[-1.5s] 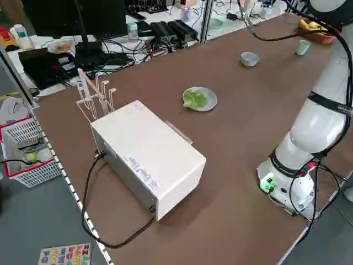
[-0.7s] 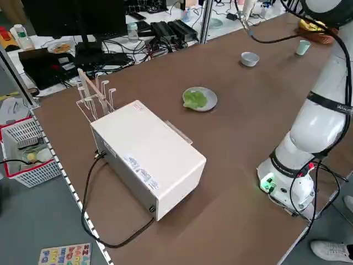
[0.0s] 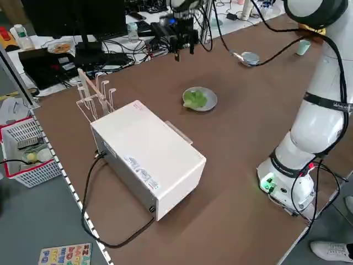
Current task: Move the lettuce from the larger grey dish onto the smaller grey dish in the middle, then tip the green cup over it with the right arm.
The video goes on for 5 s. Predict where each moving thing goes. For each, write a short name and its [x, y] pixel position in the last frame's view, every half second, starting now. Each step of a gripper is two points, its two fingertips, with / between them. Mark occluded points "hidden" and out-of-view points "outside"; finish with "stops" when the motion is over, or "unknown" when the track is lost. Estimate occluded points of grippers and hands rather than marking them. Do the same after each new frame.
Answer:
green lettuce leaf: [195, 100] [195, 100] [195, 100] [196, 100] [195, 99] [194, 98] [198, 93] [222, 72] [246, 50] [250, 51] [254, 53]
left gripper: [178, 61]/[192, 54] [181, 81]/[192, 74] [184, 102]/[193, 95] [185, 102]/[189, 99] [187, 98]/[190, 96] [188, 94]/[191, 93] [194, 87]/[196, 87] [217, 67]/[219, 66] [240, 47]/[243, 46] [245, 49]/[247, 48] [249, 50]/[251, 50]

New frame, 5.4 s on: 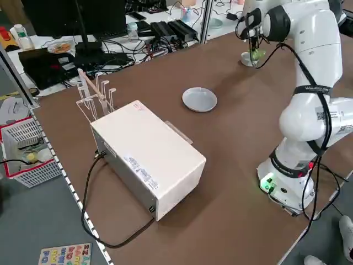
green lettuce leaf: [257, 54] [253, 56] [250, 57] [248, 56] stops
left gripper: [252, 52]/[254, 51] [249, 54]/[252, 53] [248, 54]/[252, 52] [248, 52]/[254, 49] [238, 47]/[245, 43] [221, 40]/[230, 35] [205, 34]/[215, 27] outside outside outside outside

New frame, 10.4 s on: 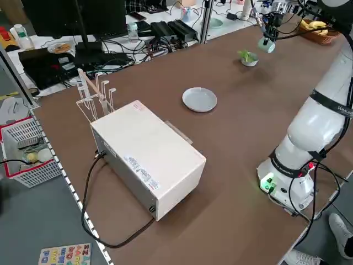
light green cup: [266, 45] [266, 44] [266, 42] [267, 42] [272, 40] [283, 35] [293, 37] [300, 40] [301, 44] stops
right gripper: [264, 45]/[269, 39] [264, 44]/[269, 38] [263, 42]/[269, 37] [266, 42]/[269, 37] [274, 41]/[272, 34] [288, 36]/[279, 29] [298, 39]/[289, 32] [305, 42]/[295, 35] [307, 46]/[296, 39] stops

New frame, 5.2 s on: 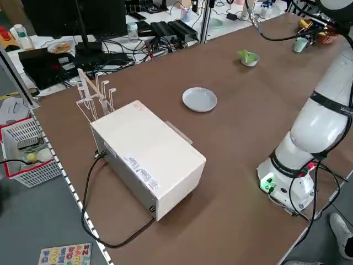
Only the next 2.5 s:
right gripper: [307, 46]/[295, 38] [308, 32]/[296, 24] [309, 24]/[296, 17] outside outside outside

